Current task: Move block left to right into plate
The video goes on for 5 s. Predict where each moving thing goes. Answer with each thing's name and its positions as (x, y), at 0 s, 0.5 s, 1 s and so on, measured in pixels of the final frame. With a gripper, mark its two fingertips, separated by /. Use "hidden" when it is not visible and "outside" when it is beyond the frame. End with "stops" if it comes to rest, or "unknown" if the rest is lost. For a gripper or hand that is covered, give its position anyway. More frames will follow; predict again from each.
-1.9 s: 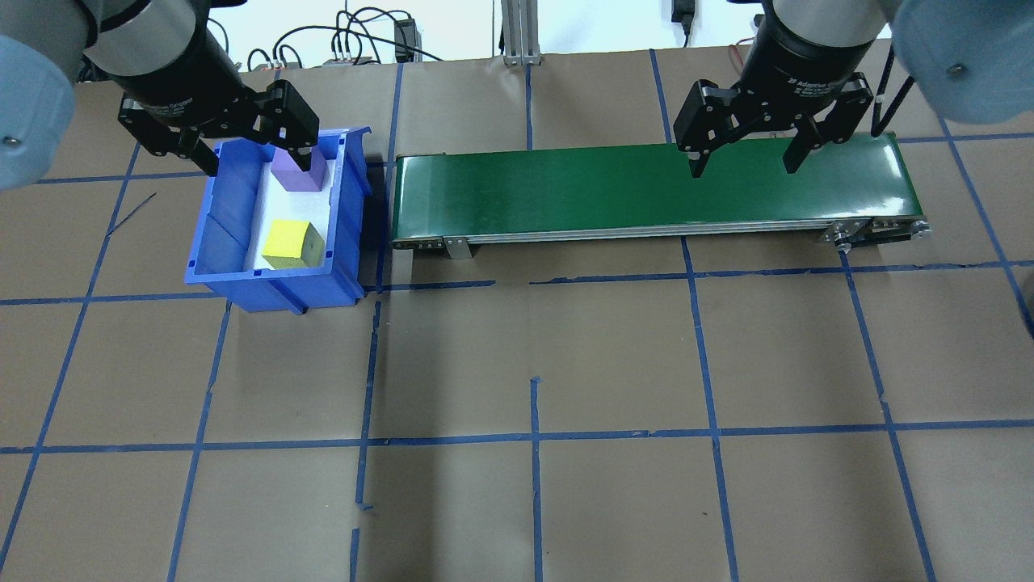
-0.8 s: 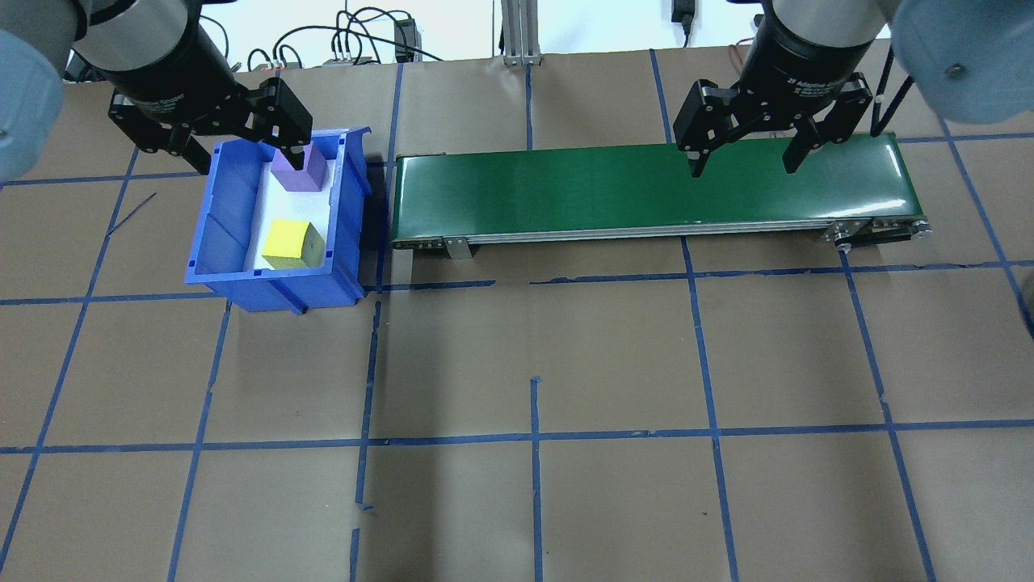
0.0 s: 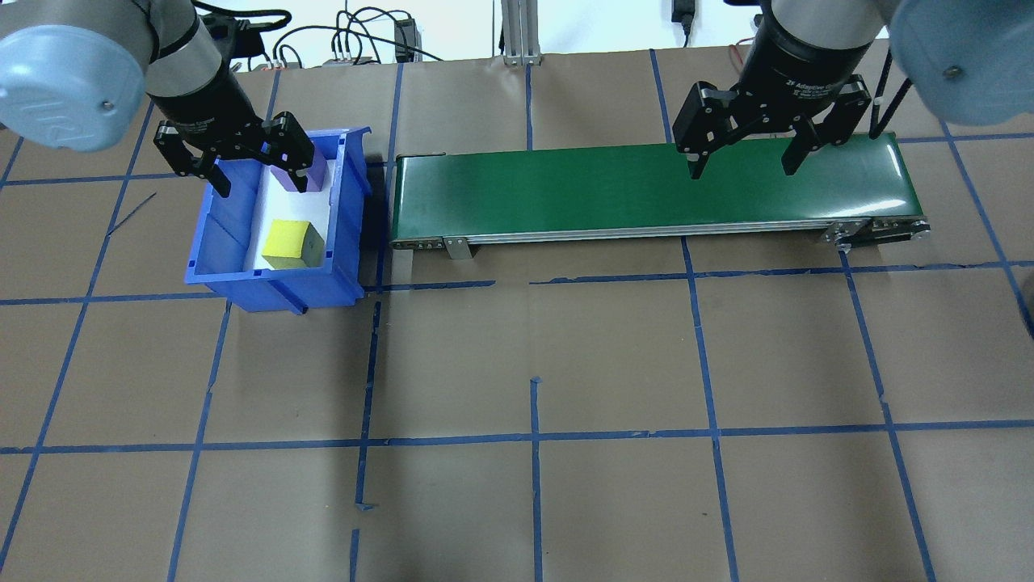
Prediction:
purple block: (299, 168) (299, 168) (299, 168) (303, 165) (305, 166) (301, 163) (286, 164) (326, 161) (404, 172) (439, 191) (458, 196)
robot's left gripper: (229, 192)/(301, 187) (241, 191)/(301, 189) (261, 170)/(317, 168) (278, 164)/(330, 165) (295, 166)/(321, 167) (301, 164)/(320, 165) (274, 165)/(295, 165) (317, 158)/(339, 159) (409, 169)/(431, 171) (411, 180)/(468, 186) (409, 173)/(468, 174)

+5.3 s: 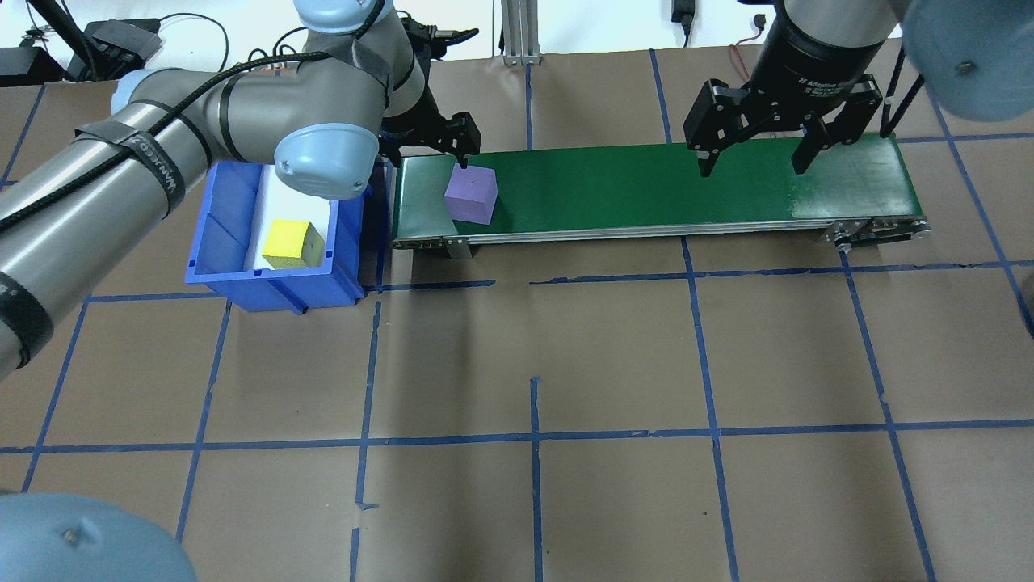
purple block: (470, 194) (493, 192) (514, 191) (537, 190) (559, 188) (580, 188) (603, 186) (626, 185) (648, 184) (669, 183) (691, 181)
yellow block: (292, 244) (292, 244) (292, 244) (291, 245) (289, 247) (283, 241) (260, 202) (338, 177) (393, 184) (432, 199) (444, 196)
robot's left gripper: (401, 161)/(463, 162) (311, 157)/(374, 153) (235, 215)/(296, 216) (246, 238)/(303, 239) (270, 254)/(316, 254) (282, 253)/(308, 254) (255, 210)/(285, 209) (329, 178)/(360, 179) (410, 188)/(439, 191) (410, 198)/(465, 203) (409, 187)/(465, 192)
robot's right gripper: (705, 170)/(792, 167) (705, 170)/(792, 167) (741, 151)/(828, 153) (824, 116)/(909, 121) (920, 114)/(1003, 119) (880, 132)/(946, 139) (822, 142)/(874, 159) (811, 147)/(862, 166) (806, 145)/(855, 164) stops

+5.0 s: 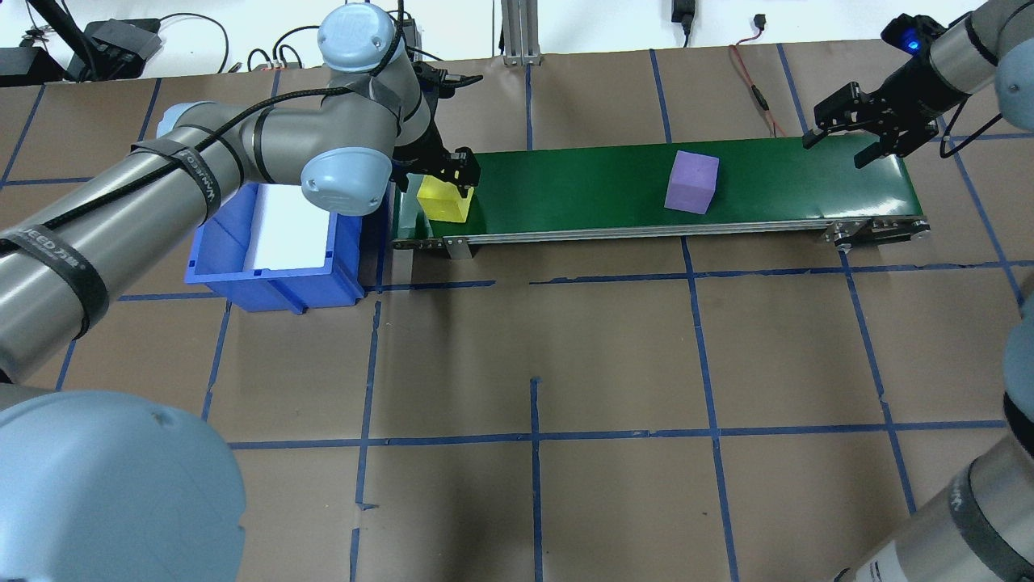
purple block: (691, 181) (714, 180) (735, 179) (756, 178) (778, 178) (799, 176) (821, 176) (839, 176) (867, 176) hidden hidden
yellow block: (444, 196) (469, 192) (491, 191) (511, 189) (533, 188) (552, 188) (574, 186) (593, 186) (614, 184) (635, 183) (657, 182)
robot's left gripper: (409, 187)/(465, 192) (384, 178)/(449, 182) (330, 194)/(411, 200) (302, 210)/(388, 218) (274, 202)/(360, 207) (268, 201)/(355, 205) stops
robot's right gripper: (805, 144)/(854, 163) (804, 146)/(853, 165) (804, 146)/(853, 165) (804, 146)/(853, 165) (804, 146)/(852, 165) (803, 148)/(852, 167) (803, 148)/(851, 167) (810, 163)/(841, 173) (847, 177)/(857, 179) (947, 169)/(960, 169) outside

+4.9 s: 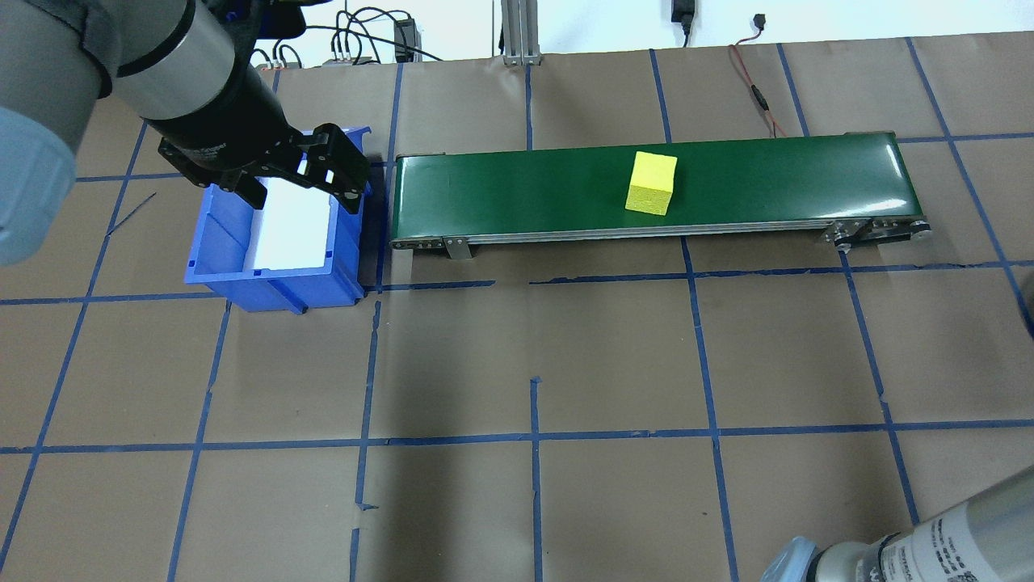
yellow block: (651, 183) (674, 181) (694, 181) (718, 179) (739, 179) (762, 177) (784, 176) (806, 176) (824, 176) (843, 172) (935, 197)
robot's right gripper: outside outside outside outside (893, 167)/(956, 180) (828, 131)/(884, 155) (809, 131)/(862, 159) (794, 140)/(845, 168) (796, 170)/(825, 184) (826, 181)/(837, 184) (915, 200)/(927, 200)

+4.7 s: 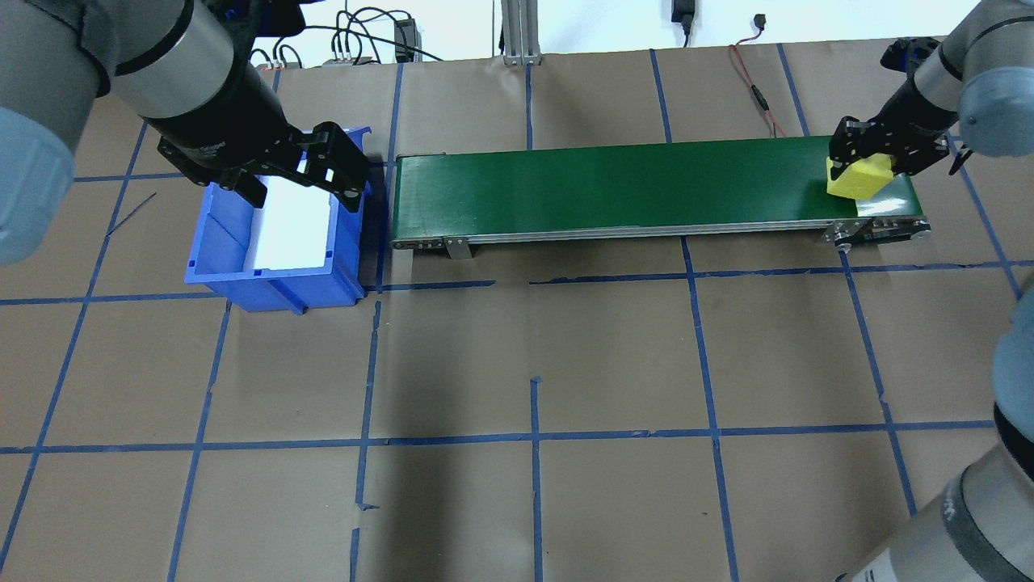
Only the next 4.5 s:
yellow block: (860, 173) (977, 210) hidden hidden hidden hidden hidden hidden hidden hidden
robot's left gripper: (265, 200)/(353, 204) (265, 199)/(353, 204) (265, 199)/(353, 204) (251, 192)/(340, 192) (230, 191)/(321, 175) (226, 192)/(317, 176) (216, 193)/(306, 179) (207, 191)/(298, 177) (202, 196)/(293, 183) (207, 159)/(295, 146)
robot's right gripper: (847, 181)/(857, 183) (985, 237)/(998, 237) outside outside outside outside outside (1013, 280)/outside (791, 172)/(874, 169) (693, 148)/(780, 145)

